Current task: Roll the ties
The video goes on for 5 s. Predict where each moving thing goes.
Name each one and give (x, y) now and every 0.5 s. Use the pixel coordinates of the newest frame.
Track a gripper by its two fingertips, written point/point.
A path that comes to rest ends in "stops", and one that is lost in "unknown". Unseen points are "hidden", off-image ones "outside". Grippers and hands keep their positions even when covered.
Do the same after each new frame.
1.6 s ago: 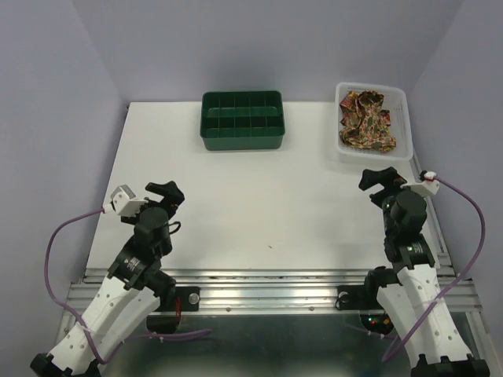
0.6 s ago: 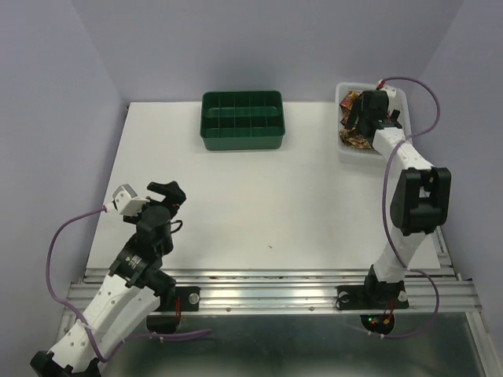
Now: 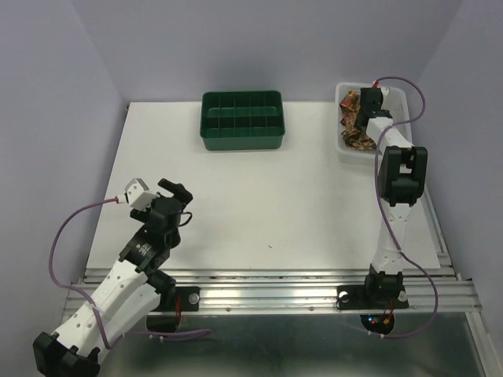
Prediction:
patterned necktie: (362, 126) (308, 129) (276, 158) (277, 199) (277, 199) (277, 200) (274, 203) (273, 206) (255, 217) (226, 232) (220, 236)
robot's left gripper: (161, 203)/(179, 185) (160, 201)/(177, 183) (158, 202)/(174, 184) (208, 206)/(228, 199) (255, 239)/(277, 243) (275, 239)/(275, 239) (260, 246)/(260, 246) (260, 246)/(260, 246) (295, 250)/(295, 250) (297, 237)/(320, 246) (223, 219)/(246, 211)
robot's right gripper: (367, 127)/(367, 127) (358, 68)/(358, 68) (291, 152)/(313, 151) (320, 189)/(343, 198) (315, 192)/(338, 200) (288, 166)/(311, 165) (244, 185)/(265, 177) (245, 193)/(247, 192) (193, 167)/(195, 166) (190, 186)/(207, 171) (267, 190)/(290, 184)

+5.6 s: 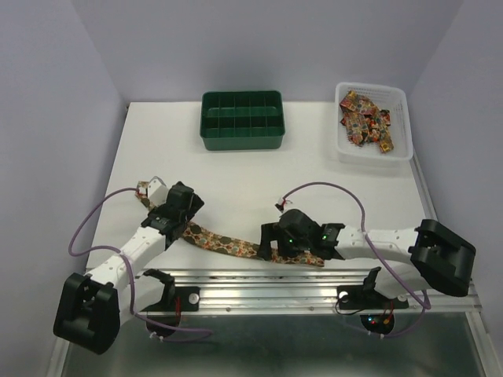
patterned necktie: (217, 237) (227, 223) (240, 208) (244, 207) (251, 206) (245, 207) (234, 208) (226, 209) (215, 210) (213, 208) (225, 200)
robot's left gripper: (178, 217)/(195, 200) (167, 213)/(182, 194) (160, 226)/(173, 205) (174, 210)/(180, 200) (180, 199)/(180, 199) (167, 182)/(167, 182) (152, 179)/(152, 179) (150, 177)/(150, 177) (133, 159)/(133, 159) (120, 138)/(120, 138) (138, 149)/(138, 149)
robot's right gripper: (258, 252)/(280, 248) (281, 211)/(303, 217) (310, 183)/(330, 194) (337, 177)/(357, 192) (325, 197)/(349, 204) (266, 227)/(283, 208) (277, 213)/(292, 197) (283, 210)/(287, 205) (265, 215)/(265, 215) (262, 238)/(262, 238) (268, 218)/(268, 218)

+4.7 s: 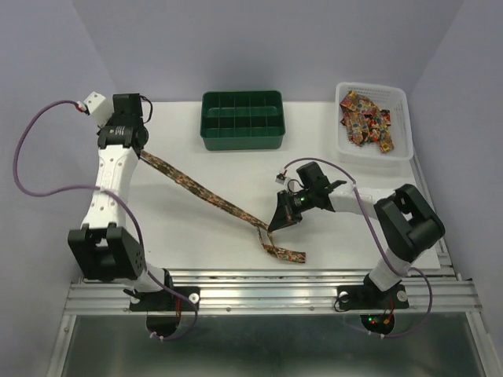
patterned necktie: (221, 204) (227, 198) (233, 191) (236, 184) (238, 176) (237, 174) (237, 174) (237, 174) (223, 174) (226, 181) (233, 187)
robot's left gripper: (123, 141)/(123, 141) (139, 146)/(139, 146) (147, 141)/(147, 141) (153, 140)/(160, 137) (156, 134)/(170, 127) (137, 127)/(154, 113) (148, 193)/(165, 176) (152, 194)/(169, 178) (154, 194)/(171, 177) (159, 182)/(176, 168) (168, 161)/(186, 149)
robot's right gripper: (268, 230)/(268, 230) (269, 215)/(269, 215) (273, 208)/(273, 208) (278, 200)/(278, 200) (279, 188)/(282, 189) (282, 167)/(301, 167) (289, 224)/(314, 218) (290, 236)/(309, 231) (270, 238)/(270, 238) (290, 218)/(290, 218) (308, 219)/(310, 220)

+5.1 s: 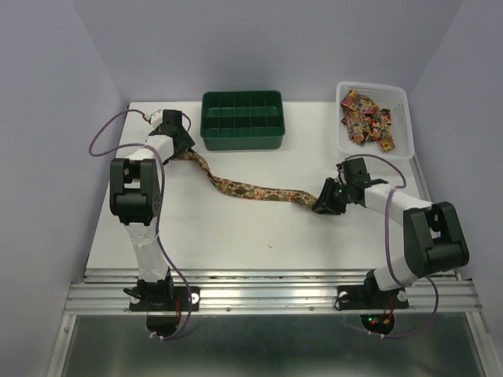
patterned necktie: (234, 188) (239, 186) (237, 192) (228, 196) (231, 188) (230, 188) (228, 184) (227, 182) (227, 180) (226, 179) (235, 178)
robot's left gripper: (168, 159)/(185, 148) (167, 160)/(185, 150) (162, 171)/(181, 160) (154, 187)/(173, 175) (151, 189)/(170, 177) (136, 189)/(155, 173) (141, 196)/(157, 179) (138, 193)/(154, 176) (135, 189)/(152, 171) (172, 173)/(191, 159) (194, 183)/(214, 172)
robot's right gripper: (312, 209)/(317, 212) (330, 203)/(339, 206) (313, 190)/(319, 191) (298, 202)/(304, 203) (305, 179)/(311, 181) (306, 169)/(313, 170) (302, 173)/(308, 174) (315, 168)/(321, 170) (313, 169)/(321, 170) (287, 166)/(308, 165) (292, 175)/(314, 176)

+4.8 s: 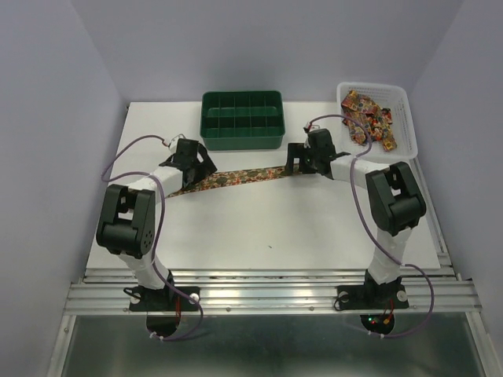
patterned necktie: (229, 178) (243, 178) (248, 182) (245, 183) (242, 187) (245, 194) (248, 198) stops
robot's left gripper: (192, 182)/(211, 170) (200, 190)/(220, 180) (194, 206)/(215, 195) (184, 209)/(204, 195) (179, 212)/(198, 196) (179, 202)/(198, 188) (169, 177)/(189, 162) (181, 181)/(202, 169) (186, 180)/(206, 169) (186, 179)/(207, 168) (202, 179)/(222, 171)
robot's right gripper: (287, 168)/(308, 168) (301, 193)/(324, 197) (309, 192)/(332, 197) (284, 151)/(307, 151) (289, 168)/(312, 172) (310, 192)/(331, 201) (360, 182)/(375, 201) (345, 213)/(367, 229) (355, 212)/(369, 225) (353, 219)/(364, 228) (356, 217)/(359, 220)

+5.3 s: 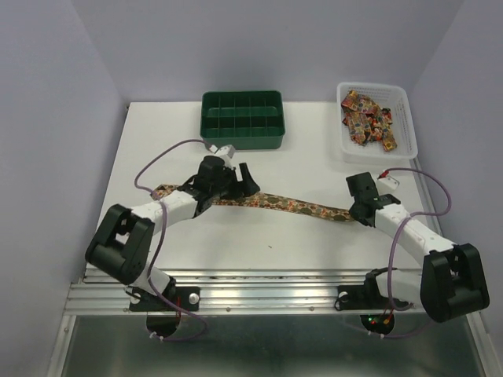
robot's left gripper: (242, 190)/(259, 188) (296, 198)/(304, 200) (327, 209)/(327, 210) (326, 211)/(326, 211) (326, 208)/(326, 208) (323, 204)/(323, 204) (320, 199)/(326, 201) (317, 203)/(324, 206) (316, 202)/(323, 205) (315, 202)/(322, 205) (314, 196)/(321, 199)
robot's right gripper: (361, 214)/(364, 217) (362, 209)/(366, 211) (359, 203)/(363, 206) (354, 202)/(354, 202) (355, 204)/(366, 211) (363, 211)/(374, 220) (357, 206)/(367, 214) (354, 202)/(364, 210) (359, 197)/(368, 204) (357, 194)/(358, 195) (360, 200)/(360, 200)

